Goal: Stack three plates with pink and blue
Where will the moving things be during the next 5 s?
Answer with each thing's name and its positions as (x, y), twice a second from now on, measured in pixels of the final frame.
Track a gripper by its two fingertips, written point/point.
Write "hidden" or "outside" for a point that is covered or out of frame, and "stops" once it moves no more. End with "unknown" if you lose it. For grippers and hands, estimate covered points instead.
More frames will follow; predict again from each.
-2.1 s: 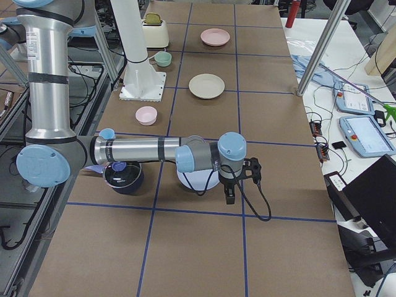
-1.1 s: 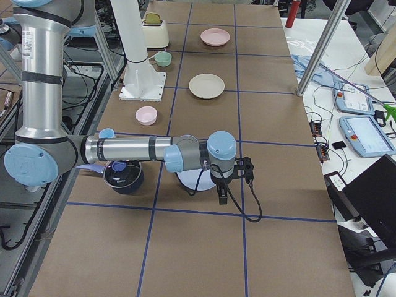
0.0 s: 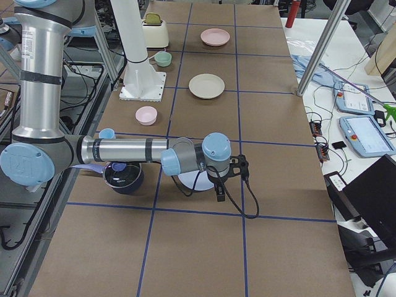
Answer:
pink plate: (215, 37) (215, 37) (215, 37) (215, 37) (214, 37) (212, 37) (214, 38) (216, 41) (213, 56) (210, 70) (208, 79)
robot's left gripper: outside/(221, 4) (222, 13)/(219, 17) (219, 21)/(216, 25) (218, 26)/(214, 29) (218, 29)/(215, 31) (217, 31)/(216, 32) (218, 31)/(218, 32) (220, 31)/(220, 31) (218, 40)/(218, 40) (210, 62)/(210, 62) (208, 70)/(208, 70)
robot's right gripper: (217, 176)/(220, 197) (217, 174)/(220, 194) (216, 172)/(219, 192) (216, 171)/(219, 192) (216, 171)/(219, 192) (216, 171)/(219, 192) (216, 171)/(219, 191) (215, 170)/(218, 190) (215, 168)/(218, 189) (215, 166)/(217, 186) (214, 163)/(217, 183)

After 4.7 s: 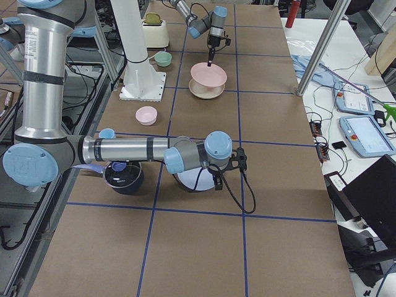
pink plate: (209, 75) (207, 81) (206, 85) stops
light blue plate: (199, 174) (199, 174) (199, 174) (199, 172) (200, 170) (200, 169) (201, 167) (210, 150) (221, 123) (218, 96) (211, 82)
robot's left gripper: (210, 66)/(210, 67) (208, 71)/(208, 71) (208, 69)/(208, 70) (210, 62)/(209, 63) (210, 62)/(210, 62) (210, 62)/(210, 62) (210, 62)/(210, 62) (211, 61)/(211, 61) (215, 51)/(214, 51) (220, 42)/(217, 42) (220, 40)/(218, 41)
robot's right gripper: (215, 164)/(217, 184) (214, 163)/(216, 183) (211, 163)/(214, 183) (208, 170)/(210, 189) (211, 176)/(214, 194) (210, 178)/(213, 196) (210, 183)/(211, 190) (214, 174)/(214, 175) (220, 140)/(220, 141) (215, 108)/(215, 109) (204, 94)/(204, 94)

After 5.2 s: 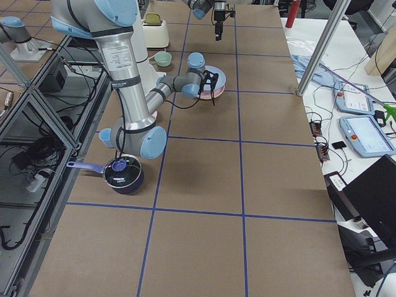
robot's left gripper: (220, 40)/(218, 41) (220, 41)/(218, 41) (220, 40)/(218, 41) (221, 39)/(218, 40) (224, 27)/(220, 29) (228, 11)/(223, 16) (229, 5)/(224, 9) stops
robot's right gripper: (202, 91)/(202, 91) (200, 91)/(200, 92) (201, 89)/(199, 95) (207, 92)/(202, 106) (216, 124)/(215, 139) (218, 163)/(221, 182) (213, 178)/(217, 198) (214, 177)/(218, 197) (215, 177)/(219, 197) (219, 175)/(222, 196) (220, 175)/(222, 195)

